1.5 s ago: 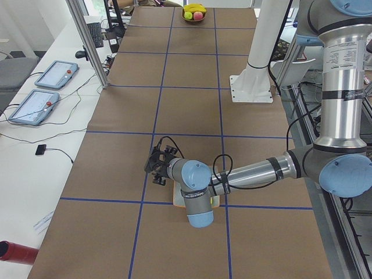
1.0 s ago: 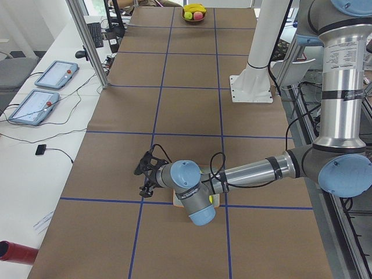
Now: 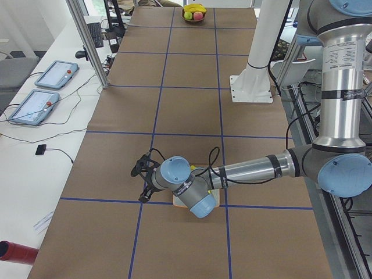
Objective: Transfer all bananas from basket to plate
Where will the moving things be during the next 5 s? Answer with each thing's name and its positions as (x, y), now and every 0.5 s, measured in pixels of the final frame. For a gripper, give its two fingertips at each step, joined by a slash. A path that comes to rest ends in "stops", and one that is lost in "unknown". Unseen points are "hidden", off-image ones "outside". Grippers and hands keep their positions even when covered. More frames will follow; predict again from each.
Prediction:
bright yellow banana: (195, 7) (195, 7) (195, 7) (195, 7) (194, 7) (192, 5) (190, 4) (183, 3) (172, 2) (163, 2) (159, 9)
robot's left gripper: (142, 196)/(154, 178) (144, 196)/(156, 178) (146, 196)/(158, 179) (147, 196)/(159, 179) (147, 196)/(159, 179) (147, 197)/(159, 179) (148, 197)/(160, 180) (148, 198)/(160, 180) (144, 194)/(155, 176) (132, 183)/(141, 165) (134, 151)/(141, 135)
robot's right gripper: (194, 4)/(192, 1) (196, 7)/(195, 4) (195, 7)/(194, 5) (194, 9)/(193, 7) (194, 10)/(193, 7) (194, 10)/(193, 8) (191, 8)/(191, 7) (184, 1)/outside outside (165, 2)/(165, 0) (159, 11)/(160, 10)

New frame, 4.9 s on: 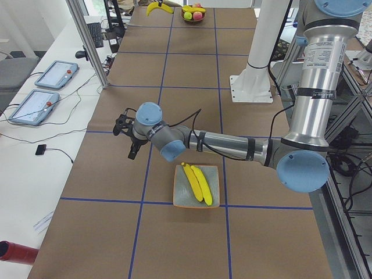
bright yellow banana: (159, 8) (159, 20) (158, 33) (159, 43) (162, 47) (165, 51) (166, 53) (167, 54) (168, 54) (172, 71) (176, 91)
robot's left gripper: (132, 155)/(139, 139) (144, 126)/(148, 111) (159, 90)/(162, 75) (170, 71)/(175, 56) (179, 66)/(185, 52) (182, 64)/(187, 49) (184, 61)/(189, 47) (186, 58)/(188, 52) (185, 59)/(187, 53) (188, 67)/(189, 62) (191, 91)/(193, 85)
robot's right gripper: (160, 9)/(161, 8) (157, 23)/(158, 22) (160, 37)/(161, 37) (165, 46)/(166, 45) (169, 49)/(170, 49) (171, 51)/(173, 51) (172, 52)/(174, 52) (173, 51)/(175, 51) (173, 49)/(175, 50) (168, 39)/(170, 40) (162, 34)/(163, 32)

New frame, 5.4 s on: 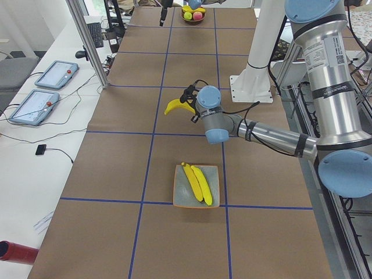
bright yellow banana: (180, 106) (187, 130) (194, 154) (199, 172) (203, 176) (206, 180) stops
robot's left gripper: (197, 116)/(201, 111) (208, 149)/(214, 145) (209, 180)/(216, 178) (205, 192)/(213, 192) (205, 191)/(212, 192) (204, 192)/(213, 193) (197, 188)/(214, 191) (180, 182)/(198, 179) (160, 174)/(175, 162) (146, 170)/(158, 154) (142, 150)/(152, 133)
robot's right gripper: (161, 28)/(161, 25) (164, 18)/(163, 14) (167, 10)/(165, 6) (168, 6)/(165, 2) (168, 6)/(165, 2) (167, 5)/(165, 1) (167, 5)/(165, 1) (168, 6)/(166, 1) (169, 6)/(167, 2) (176, 8)/(174, 4) (185, 7)/(183, 2)

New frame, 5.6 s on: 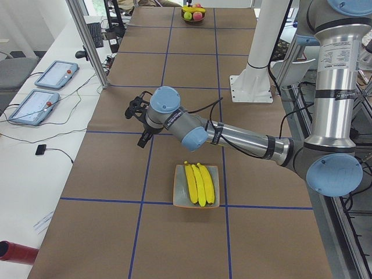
golden yellow banana: (195, 9) (195, 9) (195, 9) (194, 9) (192, 7) (187, 6) (177, 6) (170, 13) (167, 27) (164, 40) (169, 44)
robot's left gripper: (142, 144)/(153, 127) (143, 141)/(154, 125) (144, 140)/(156, 124) (149, 138)/(161, 122) (152, 139)/(163, 123) (152, 141)/(163, 125) (153, 138)/(163, 121) (160, 117)/(168, 101) (166, 89)/(172, 73) (173, 66)/(177, 51) (178, 60)/(182, 45)
robot's right gripper: (189, 10)/(188, 6) (192, 13)/(191, 9) (193, 15)/(192, 11) (193, 16)/(193, 13) (191, 14)/(190, 12) (187, 8)/(186, 5) (176, 7)/(176, 4) (165, 16)/(165, 14) (161, 30)/(162, 29) (159, 42)/(161, 42) (164, 48)/(167, 47)

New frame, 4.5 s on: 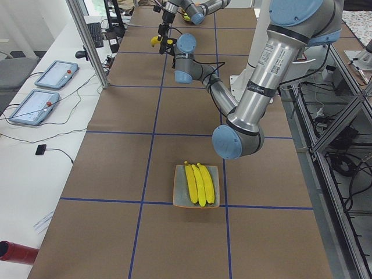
golden yellow banana: (163, 41) (170, 44) (173, 46) (174, 46) (176, 47) (176, 48) (177, 57) (180, 93) (183, 129) (186, 159) (191, 167)
robot's left gripper: (174, 65)/(178, 50) (179, 60)/(182, 45) (180, 60)/(184, 45) (182, 60)/(185, 45) (183, 58)/(186, 46) (183, 56)/(185, 48) (185, 60)/(187, 52) (189, 81)/(191, 73) (190, 125)/(191, 117) (199, 167)/(198, 158) (202, 174)/(201, 165)
robot's right gripper: (159, 42)/(161, 42) (164, 48)/(167, 47) (168, 48)/(171, 47) (170, 48)/(173, 47) (170, 48)/(173, 47) (170, 46)/(174, 46) (168, 36)/(173, 37) (164, 33)/(168, 31) (162, 25)/(165, 22) (162, 9)/(163, 5) (162, 0)/outside

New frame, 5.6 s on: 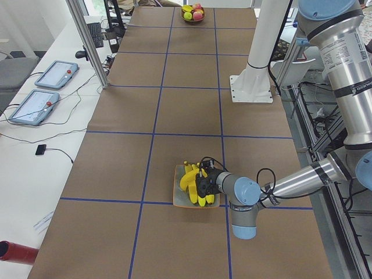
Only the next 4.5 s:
golden yellow banana: (196, 177) (197, 179) (197, 181) (198, 182) stops
robot's left gripper: (202, 179)/(200, 166) (204, 180)/(203, 165) (198, 179)/(199, 160) (186, 191)/(191, 171) (167, 201)/(176, 182) (172, 204)/(181, 185) (187, 197)/(188, 176) stops
robot's right gripper: outside outside outside outside outside outside (185, 4)/outside (190, 5)/(189, 0) stops

